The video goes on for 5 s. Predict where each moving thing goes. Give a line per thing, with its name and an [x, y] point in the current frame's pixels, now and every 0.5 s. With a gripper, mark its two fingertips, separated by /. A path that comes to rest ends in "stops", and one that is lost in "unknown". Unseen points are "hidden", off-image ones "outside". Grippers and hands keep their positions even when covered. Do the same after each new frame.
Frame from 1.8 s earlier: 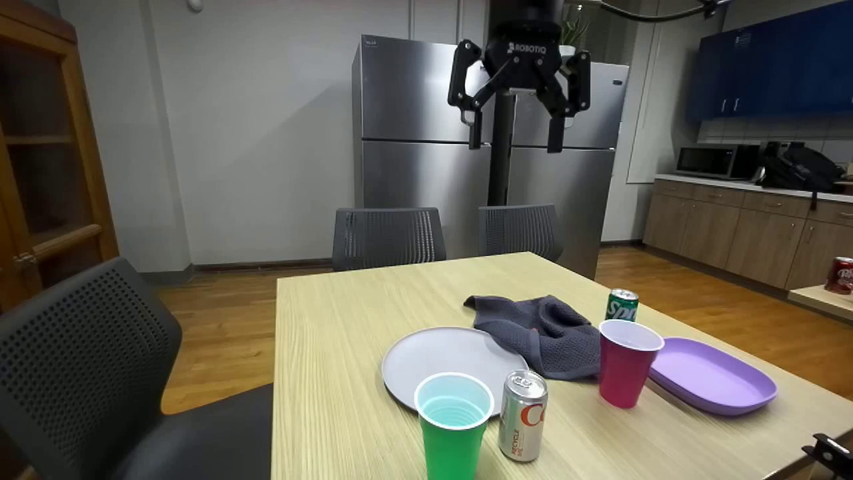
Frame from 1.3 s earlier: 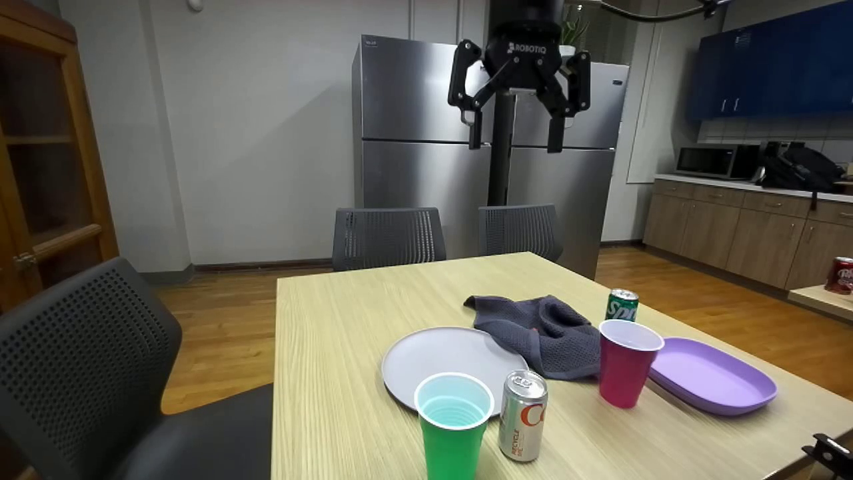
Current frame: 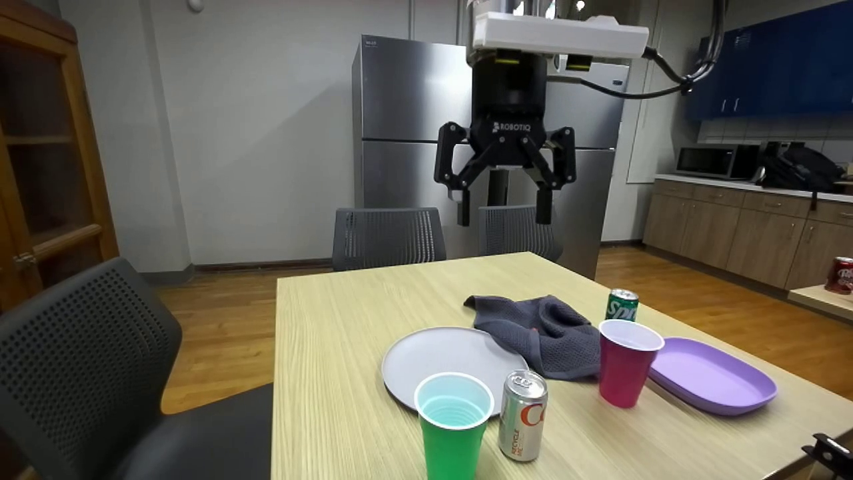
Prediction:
gripper: [539, 223]/[467, 226] [525, 259]/[452, 265] [515, 298]/[440, 308] [518, 317]/[442, 330] [519, 320]/[444, 333] [519, 320]/[444, 334] [500, 355]/[419, 368] [503, 364]/[426, 373] [520, 370]/[447, 377] [538, 386]/[464, 394] [548, 401]/[471, 409]

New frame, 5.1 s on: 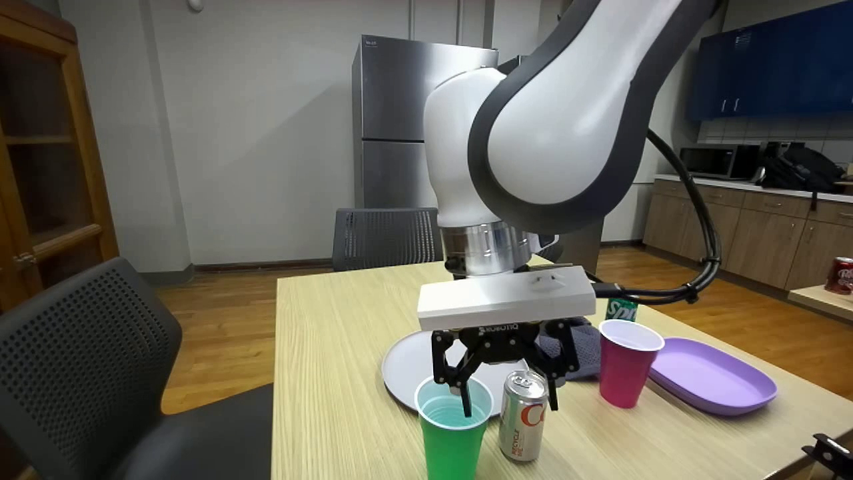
green plastic cup: [453, 429] [453, 429] [453, 429] [452, 431] [452, 430] [443, 388] [430, 343] [419, 332] [411, 339] [413, 345] [416, 349]
gripper: [548, 403]/[471, 411] [546, 417]/[468, 424] [534, 428]/[469, 430] [512, 434]/[491, 435] [488, 417]/[484, 417] [477, 377]/[473, 377] [461, 327]/[458, 327] [443, 326]/[441, 325] [437, 336]/[434, 335] [438, 340]/[435, 339] [455, 342]/[425, 333]

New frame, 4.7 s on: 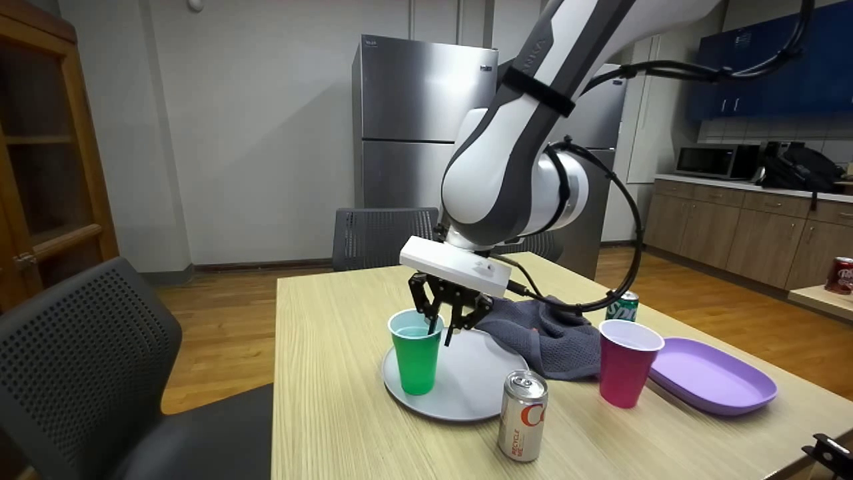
gripper: [446, 342]/[431, 337] [463, 340]/[419, 327] [463, 318]/[414, 302] [478, 286]/[429, 271] [517, 270]/[468, 255] [562, 273]/[511, 257] [611, 286]/[556, 272] [648, 302]/[590, 291] [656, 314]/[597, 306] [657, 336]/[596, 329] [647, 342]/[588, 336]

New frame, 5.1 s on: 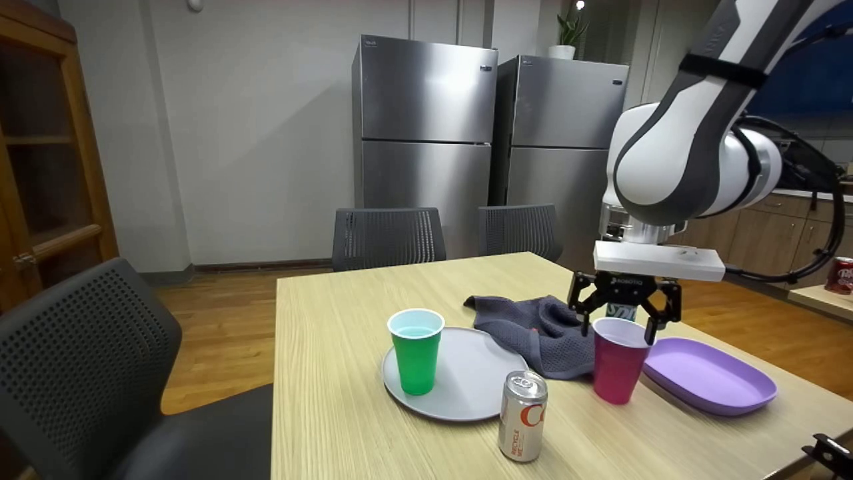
magenta plastic cup: [620, 359] [612, 355] [614, 356] [617, 358] [618, 359] [618, 358] [618, 357] [606, 328] [574, 305] [541, 309] [514, 313]
gripper: [645, 341]/[587, 335] [636, 336]/[579, 330] [629, 329]/[573, 323] [622, 335]/[567, 330] [610, 343]/[575, 340] [595, 342]/[592, 342] [595, 338]/[592, 338] [584, 309]/[582, 309] [553, 289]/[550, 288] [519, 290]/[516, 290] [491, 299]/[489, 299]

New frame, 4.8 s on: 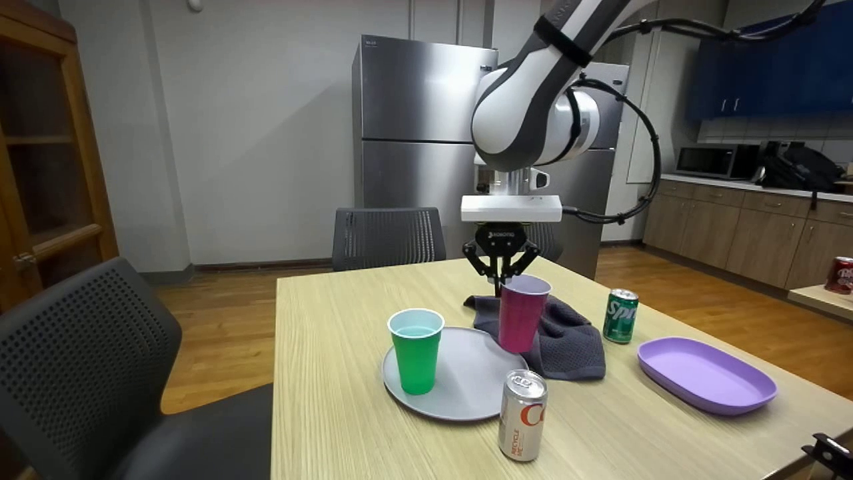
magenta plastic cup: [521, 312] [503, 314] [493, 316] [495, 323] [496, 331] [493, 332] stops
gripper: [501, 296]/[498, 296] [481, 299]/[479, 300] [472, 301]/[470, 301] [473, 307]/[471, 307] [474, 314]/[472, 314] [481, 312]/[463, 312] [491, 289]/[447, 288] [493, 261]/[446, 259] [495, 260]/[448, 258] [483, 236]/[436, 230] [493, 220]/[445, 214]

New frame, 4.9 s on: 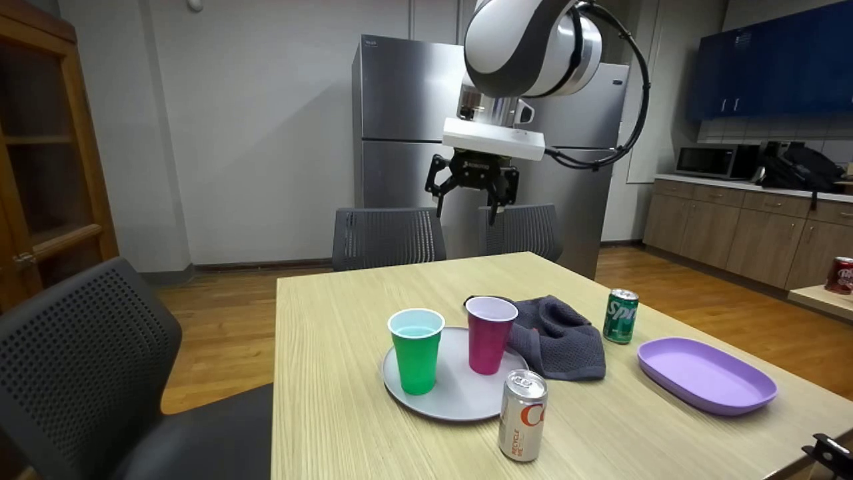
gripper: [488, 222]/[440, 216] [506, 215]/[453, 210] [526, 215]/[469, 211] [545, 239]/[487, 239] [560, 272]/[504, 276] [571, 298]/[516, 309] [579, 317]/[523, 332] [580, 319]/[524, 334] [570, 339]/[517, 356] [564, 354]/[518, 376] [562, 355]/[520, 381]

